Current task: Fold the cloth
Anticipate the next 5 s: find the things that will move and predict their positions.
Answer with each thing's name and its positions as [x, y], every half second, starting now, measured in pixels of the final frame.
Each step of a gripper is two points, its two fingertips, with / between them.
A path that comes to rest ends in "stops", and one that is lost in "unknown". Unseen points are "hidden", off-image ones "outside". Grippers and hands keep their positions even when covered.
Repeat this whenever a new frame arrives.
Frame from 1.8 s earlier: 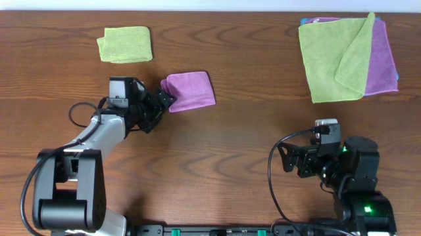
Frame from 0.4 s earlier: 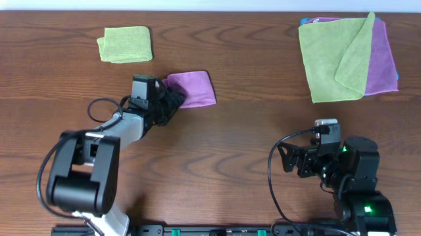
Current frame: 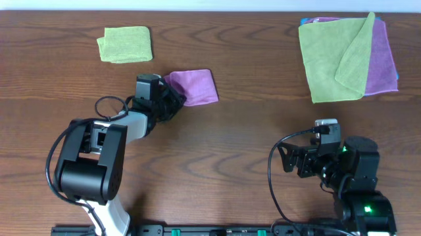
folded purple cloth: [192, 88] [172, 22] [153, 1] [146, 12] [140, 23] [136, 27] [130, 29] [128, 34] [127, 36] stops
robot's left gripper: [184, 98]/[185, 97] [170, 22]/[170, 21] outside [139, 18]/[139, 17] [135, 27]/[136, 26] [129, 31]/[129, 31] [119, 35]/[120, 35] [102, 44]/[119, 39] [93, 45]/[115, 39] [96, 33]/[111, 27] [110, 25]/[111, 25]

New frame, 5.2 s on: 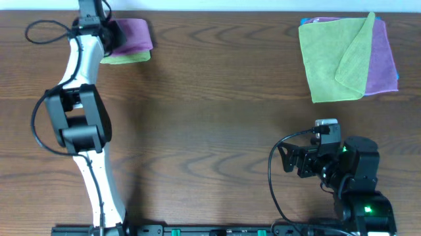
robot's left gripper: [115, 40]/[116, 40] [110, 45]/[120, 40] [96, 47]/[123, 37] [109, 51]/[134, 38] [90, 50]/[123, 39] [109, 55]/[143, 49] [105, 82]/[140, 78] [107, 117]/[141, 114] [114, 149]/[146, 149] [109, 159]/[142, 161] [106, 165]/[140, 166]

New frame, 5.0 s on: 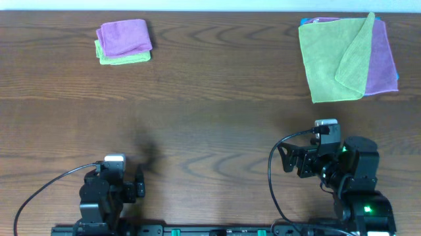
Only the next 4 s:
robot's right gripper: [279, 144]/[309, 141] [279, 144]/[309, 141] [279, 144]/[309, 141] [285, 150]/[317, 148] [288, 165]/[320, 164] [290, 168]/[322, 167] stops

